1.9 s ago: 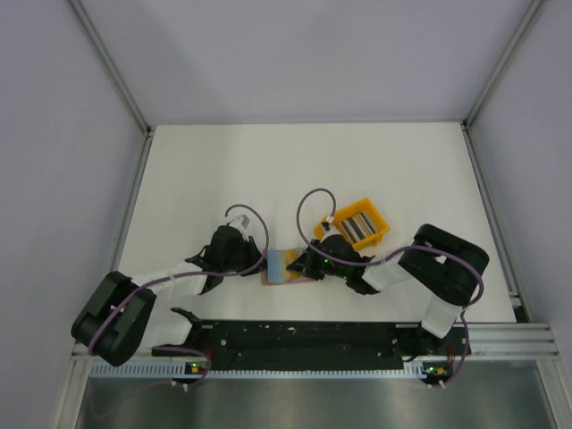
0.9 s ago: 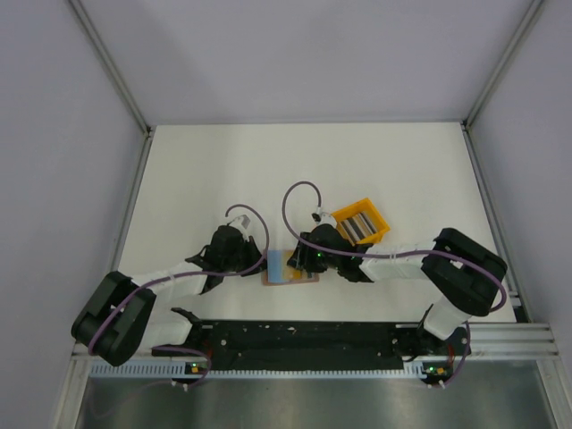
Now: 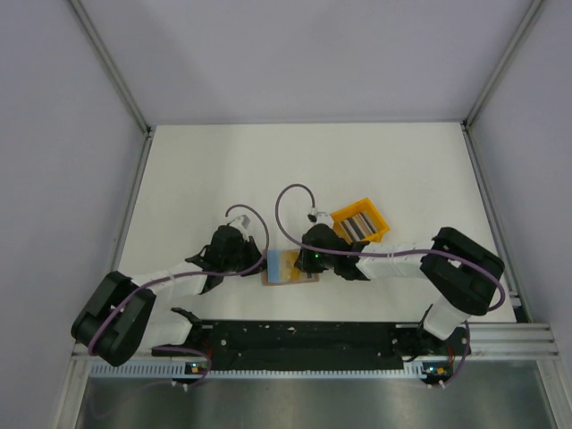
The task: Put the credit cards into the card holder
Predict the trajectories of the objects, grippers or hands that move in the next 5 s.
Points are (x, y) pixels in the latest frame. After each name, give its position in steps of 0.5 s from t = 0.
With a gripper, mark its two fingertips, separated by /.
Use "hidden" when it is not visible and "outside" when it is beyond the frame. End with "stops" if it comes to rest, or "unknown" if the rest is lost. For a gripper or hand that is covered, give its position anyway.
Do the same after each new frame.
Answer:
gold credit card: (290, 266) (283, 266) (280, 266) (280, 266) (280, 266) (280, 266) (278, 267) stops
robot's right gripper: (295, 264)/(297, 264) (289, 265)/(291, 265) (282, 266)/(285, 265) (288, 260)/(294, 260) (281, 264)/(290, 264) (284, 265)/(286, 265) (286, 260)/(294, 258) (301, 257)/(312, 255) (306, 263)/(316, 261) (306, 257)/(313, 256) (310, 256)/(312, 255)

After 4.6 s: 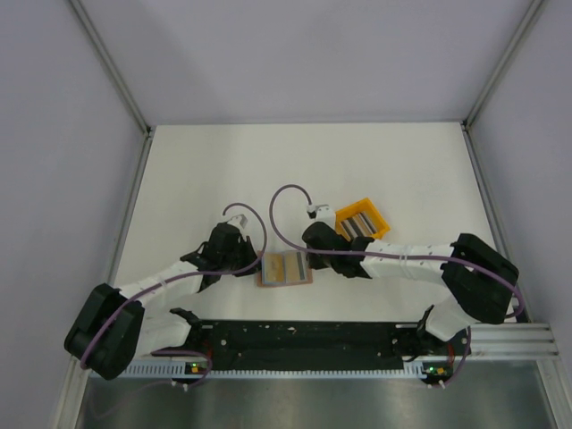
brown card holder: (284, 268) (284, 268) (287, 266) (291, 265) (296, 265) (299, 265) stops
robot's left gripper: (263, 267)/(263, 267) (263, 267)/(263, 267) (268, 263)/(268, 262) (274, 258)/(276, 258) (277, 261)/(284, 260) (288, 259)/(294, 258) (298, 263)/(303, 262) (303, 265)/(307, 265) (304, 265)/(307, 265) (305, 265)/(307, 265) (298, 263)/(303, 263)

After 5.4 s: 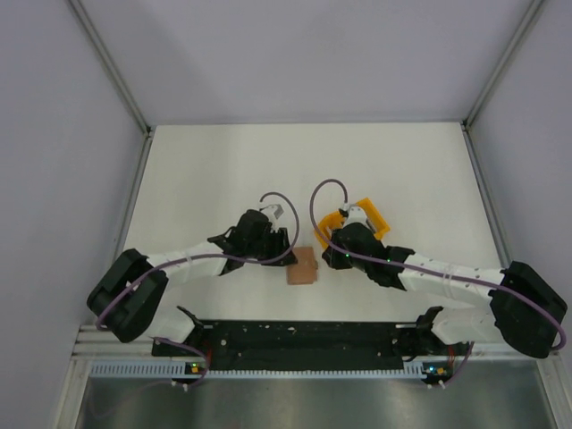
robot's left gripper: (286, 260)/(297, 261) (284, 261)/(297, 262) (288, 261)/(298, 262) (289, 262)/(299, 264) (289, 262)/(300, 265) (290, 263)/(300, 266) (284, 259)/(301, 262) (265, 243)/(291, 243) (258, 231)/(284, 227) (278, 267)/(286, 267) (286, 266)/(292, 266)
robot's right gripper: (324, 254)/(326, 254) (321, 265)/(321, 265) (321, 264)/(322, 264) (316, 265)/(317, 265) (315, 265)/(316, 265) (313, 264)/(313, 264) (313, 257)/(320, 256) (301, 244)/(327, 238) (311, 226)/(331, 224) (325, 254)/(328, 253) (320, 262)/(322, 261)

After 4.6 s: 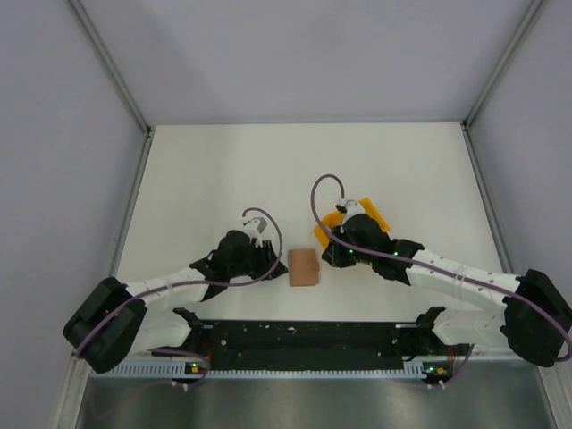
robot's left gripper: (280, 269)/(287, 269) (286, 266)/(293, 266) (288, 265)/(294, 265) (291, 264)/(297, 265) (293, 264)/(299, 264) (293, 264)/(299, 264) (294, 263)/(299, 264) (294, 263)/(299, 264) (294, 263)/(299, 264) (294, 263)/(301, 264) (294, 265)/(303, 266)
robot's right gripper: (323, 255)/(326, 255) (320, 262)/(322, 262) (319, 264)/(321, 263) (319, 264)/(321, 264) (316, 262)/(318, 262) (316, 264)/(318, 264) (315, 265)/(317, 265) (314, 265)/(316, 264) (313, 264)/(314, 263) (313, 254)/(315, 254) (317, 265)/(319, 265)

